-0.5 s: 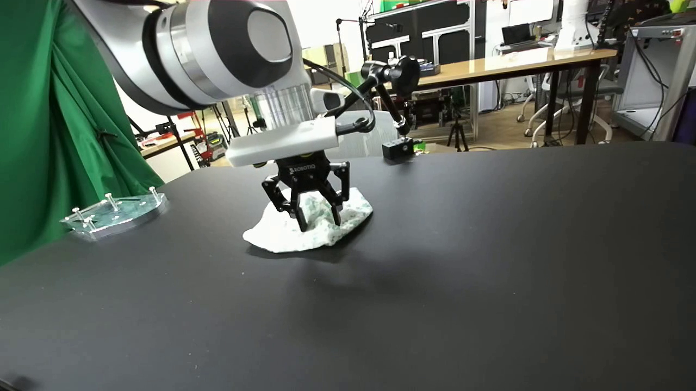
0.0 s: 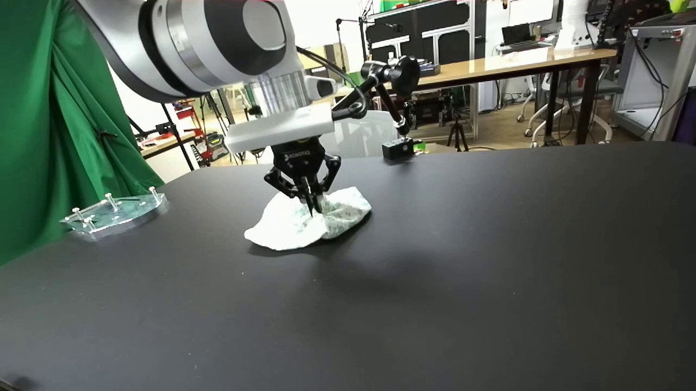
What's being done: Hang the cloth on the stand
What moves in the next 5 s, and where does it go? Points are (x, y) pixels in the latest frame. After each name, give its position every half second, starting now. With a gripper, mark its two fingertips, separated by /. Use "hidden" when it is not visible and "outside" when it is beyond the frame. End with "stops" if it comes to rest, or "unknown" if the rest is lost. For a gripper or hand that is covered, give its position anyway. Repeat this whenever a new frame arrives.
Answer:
white cloth with green pattern: (307, 219) (298, 194) (289, 168) (291, 133) (305, 93) (307, 71) (305, 57) (299, 59) (294, 70) (300, 92) (302, 104)
gripper: (320, 215)/(315, 216) (288, 175)/(287, 175) (276, 128)/(276, 128) (275, 90)/(275, 91) (294, 51)/(293, 52) (295, 20)/(294, 20) (290, 3)/(289, 3) outside (280, 13)/(279, 14) (294, 61)/(293, 61) (298, 86)/(298, 87)

